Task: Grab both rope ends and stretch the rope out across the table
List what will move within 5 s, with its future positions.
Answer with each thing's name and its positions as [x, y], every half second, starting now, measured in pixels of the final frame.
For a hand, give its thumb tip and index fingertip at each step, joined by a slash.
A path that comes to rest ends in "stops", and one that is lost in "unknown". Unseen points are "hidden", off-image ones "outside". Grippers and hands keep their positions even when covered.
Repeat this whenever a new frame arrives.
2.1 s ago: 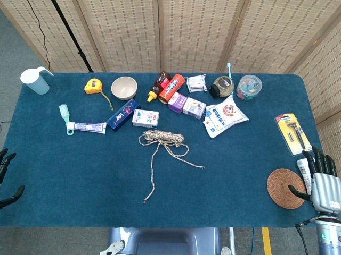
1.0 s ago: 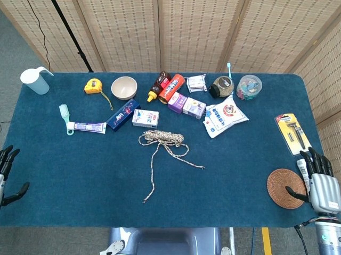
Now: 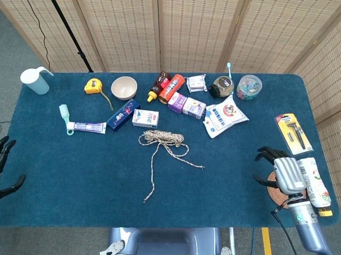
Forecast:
left robot hand: [24, 175]/[15, 141] [31, 170]/[24, 135] [28, 170]/[21, 136] [26, 171]/[18, 137] [21, 171]/[13, 137] stops
right robot hand: [254, 176]/[256, 159] [219, 173]/[217, 158] [205, 169]/[203, 157] [198, 169]/[195, 158] [197, 169]/[195, 160] [197, 168]/[195, 161] [198, 168]/[197, 162] [200, 168]/[199, 163] stops

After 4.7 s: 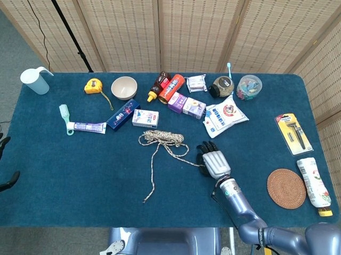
left robot hand: [19, 172]/[10, 138] [20, 171]/[11, 137] [19, 172]/[10, 138] [16, 172]/[7, 138] [16, 173]/[6, 139] [17, 172]/[8, 138] [36, 173]/[37, 144] [79, 178]/[85, 160] [119, 184]/[129, 176] [129, 190]/[141, 182] [137, 190]/[148, 185]

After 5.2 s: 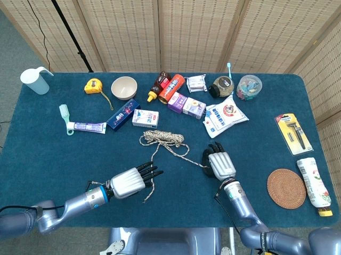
left robot hand: [141, 190]/[150, 185] [149, 190]/[158, 186] [153, 190]/[161, 186] [154, 189]/[161, 185] [156, 189]/[162, 185] [157, 188]/[161, 185] [155, 187]/[160, 184] [147, 182]/[152, 178] [119, 172]/[124, 168] [99, 166]/[102, 162] [72, 161]/[76, 157]
right robot hand: [205, 169]/[204, 165] [206, 168]/[206, 165] [207, 168]/[207, 164] [207, 168]/[207, 164] [208, 168]/[208, 164] [209, 167]/[209, 163] [209, 166]/[209, 163] [210, 165]/[210, 160] [213, 162]/[212, 158] [218, 160]/[217, 156] [233, 157]/[233, 154]

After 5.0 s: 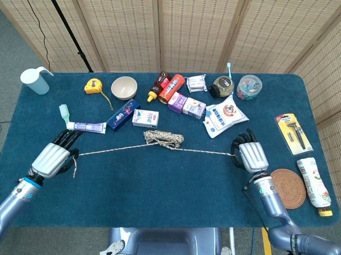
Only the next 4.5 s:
left robot hand: [72, 161]/[76, 157] [50, 159]/[52, 156] [38, 158]/[40, 155] [45, 157]/[47, 154] [74, 156]/[77, 153] [94, 160]/[106, 140] [90, 162]/[101, 134] [75, 165]/[82, 135] [49, 177]/[51, 146] [31, 188]/[30, 157]
right robot hand: [233, 157]/[233, 154] [249, 155]/[248, 151] [256, 154]/[256, 150] [250, 154]/[250, 150] [230, 156]/[229, 152] [224, 162]/[220, 146] [230, 166]/[225, 137] [237, 169]/[234, 140] [254, 170]/[255, 148] [267, 178]/[270, 156]

